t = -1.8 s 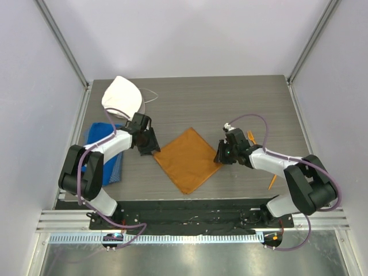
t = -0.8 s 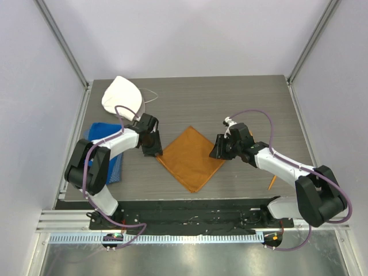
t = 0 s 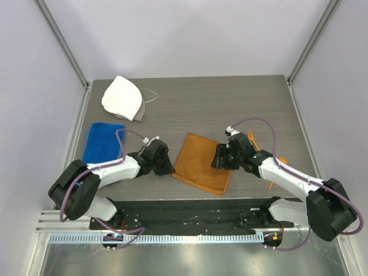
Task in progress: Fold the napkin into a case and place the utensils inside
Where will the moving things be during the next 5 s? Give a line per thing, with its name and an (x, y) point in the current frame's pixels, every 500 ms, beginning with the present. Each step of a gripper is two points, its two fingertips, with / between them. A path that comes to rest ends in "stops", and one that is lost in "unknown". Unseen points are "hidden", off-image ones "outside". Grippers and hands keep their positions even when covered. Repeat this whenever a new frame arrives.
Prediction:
robot's left gripper: (172, 172)/(174, 171) (178, 180)/(181, 178) (172, 183)/(181, 179) (180, 184)/(185, 182) (180, 184)/(183, 183) stops
robot's right gripper: (213, 165)/(223, 165) (211, 161)/(221, 162) (215, 151)/(233, 152) (231, 168)/(242, 172) (230, 169)/(237, 171) (231, 172)/(235, 173) (231, 171)/(234, 172) (230, 171)/(234, 172) (231, 170)/(234, 171) (231, 170)/(235, 171) (231, 170)/(231, 170)

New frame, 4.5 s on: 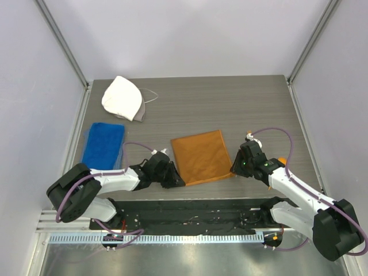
robot's left gripper: (182, 185)/(184, 184) (182, 186)/(184, 185) (180, 187)/(184, 185) (173, 189)/(178, 187) (170, 185)/(173, 183) (172, 179)/(175, 177) (175, 182)/(177, 181) (177, 180)/(179, 179) (178, 182)/(180, 181) (176, 186)/(178, 185) (175, 173)/(179, 171)
robot's right gripper: (231, 170)/(235, 171) (232, 170)/(232, 170) (220, 168)/(220, 168) (195, 155)/(195, 155) (182, 151)/(182, 151) (179, 147)/(179, 147) (178, 146)/(178, 146) (176, 144)/(176, 144) (176, 143)/(176, 143) stops

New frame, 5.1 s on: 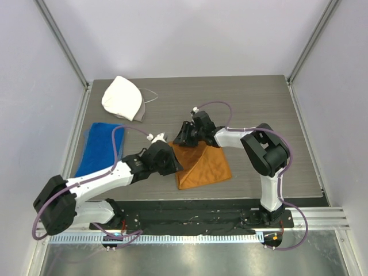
robot's left gripper: (178, 169)/(182, 168) (187, 171)/(190, 171) (183, 178)/(186, 177) (182, 179)/(185, 178) (180, 180)/(184, 179) (172, 149)/(179, 146) (174, 147)/(179, 144) (174, 148)/(180, 145) (173, 149)/(179, 146) (171, 147)/(178, 144) (168, 145)/(173, 143)
robot's right gripper: (174, 142)/(180, 144) (207, 128)/(210, 130) (212, 137)/(214, 138) (211, 135)/(213, 136) (211, 130)/(215, 132) (209, 125)/(218, 127) (182, 158)/(185, 158) (178, 173)/(180, 173) (180, 182)/(181, 182) (181, 183)/(183, 183) (179, 178)/(182, 178)

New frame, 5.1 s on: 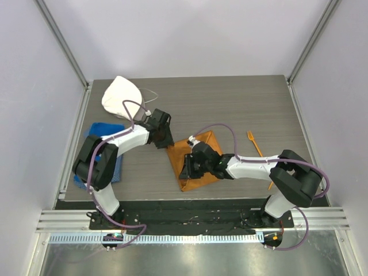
robot's left gripper: (168, 146)/(173, 144) (170, 146)/(173, 145) (171, 145)/(172, 145) (170, 144)/(170, 143) (168, 147)/(168, 146) (162, 152)/(165, 151) (157, 156)/(167, 150) (163, 158)/(170, 153) (165, 156)/(168, 154) stops
robot's right gripper: (179, 178)/(182, 178) (182, 181)/(184, 181) (181, 183)/(183, 183) (181, 184)/(183, 184) (183, 186)/(185, 186) (183, 187)/(185, 186) (178, 179)/(182, 178) (177, 180)/(184, 178) (173, 183)/(182, 179) (176, 187)/(184, 182) (178, 188)/(184, 184)

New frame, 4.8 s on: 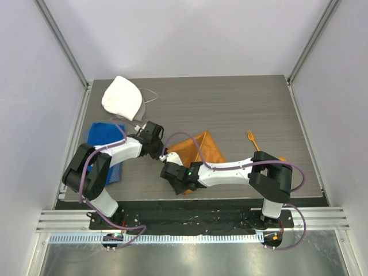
orange napkin: (196, 162) (197, 163) (194, 162) (193, 163) (193, 163) (189, 162) (180, 161) (123, 154) (144, 162) (156, 157) (145, 144)
robot's left gripper: (166, 155)/(167, 155) (166, 155)/(168, 154) (159, 157)/(169, 151) (161, 159)/(171, 152) (163, 156)/(168, 153) (161, 153)/(162, 153) (153, 148)/(153, 148) (123, 124)/(123, 124) (165, 143)/(165, 143) (173, 134)/(173, 134) (136, 112)/(136, 112)
robot's right gripper: (177, 188)/(184, 184) (180, 185)/(181, 184) (179, 180)/(179, 180) (177, 177)/(177, 176) (177, 177)/(177, 177) (176, 178)/(176, 178) (168, 180)/(168, 180) (118, 172)/(118, 172) (171, 182)/(171, 182) (175, 173)/(175, 173) (134, 158)/(134, 158)

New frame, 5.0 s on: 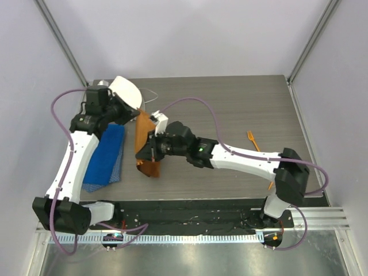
orange napkin: (147, 144) (123, 152) (157, 164) (173, 167) (182, 168) (182, 168) (183, 167) (183, 167) (185, 167) stops
robot's left gripper: (139, 112)/(139, 112) (125, 117)/(125, 117) (171, 138)/(171, 138) (196, 141)/(197, 140) (189, 129)/(199, 124) (186, 173)/(189, 172) (199, 181)/(200, 181) (206, 182)/(207, 182) (210, 184)/(211, 184) (198, 171)/(201, 170) (162, 151)/(169, 147)
robot's right gripper: (137, 157)/(137, 157) (127, 165)/(127, 165) (175, 176)/(175, 176) (200, 178)/(200, 178) (209, 180)/(221, 182) (212, 156)/(222, 158) (209, 155)/(212, 155) (207, 154)/(216, 155) (214, 176)/(221, 179) (209, 180)/(217, 182) (215, 184)/(216, 184)

